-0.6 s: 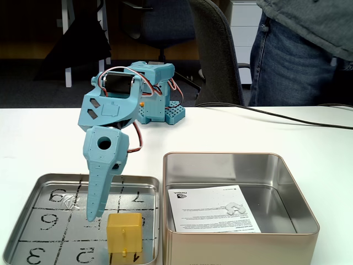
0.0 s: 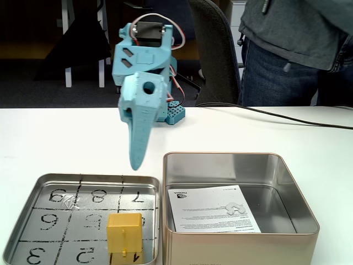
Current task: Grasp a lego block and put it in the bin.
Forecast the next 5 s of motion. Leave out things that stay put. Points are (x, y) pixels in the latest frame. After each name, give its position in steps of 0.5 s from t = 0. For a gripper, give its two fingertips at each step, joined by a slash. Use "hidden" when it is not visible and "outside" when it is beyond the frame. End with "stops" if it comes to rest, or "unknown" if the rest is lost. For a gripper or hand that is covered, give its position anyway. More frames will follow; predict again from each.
yellow lego block: (125, 233) (125, 233) (125, 233) (125, 232) (125, 231) (128, 211) (159, 151) (240, 154) (212, 184) (189, 209) (190, 212)
light blue robot gripper: (135, 169)/(134, 161) (128, 194)/(130, 180) (120, 219)/(125, 198) (122, 232)/(126, 211) (125, 240)/(128, 221) (127, 221)/(129, 204) (161, 155)/(155, 144) (249, 159)/(229, 148) (219, 191)/(204, 178) (188, 209)/(178, 193) (154, 167)/(152, 151)

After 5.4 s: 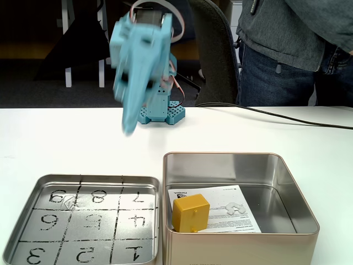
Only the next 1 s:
light blue robot gripper: (128, 134)/(131, 118) (107, 192)/(117, 175) (106, 193)/(116, 176)

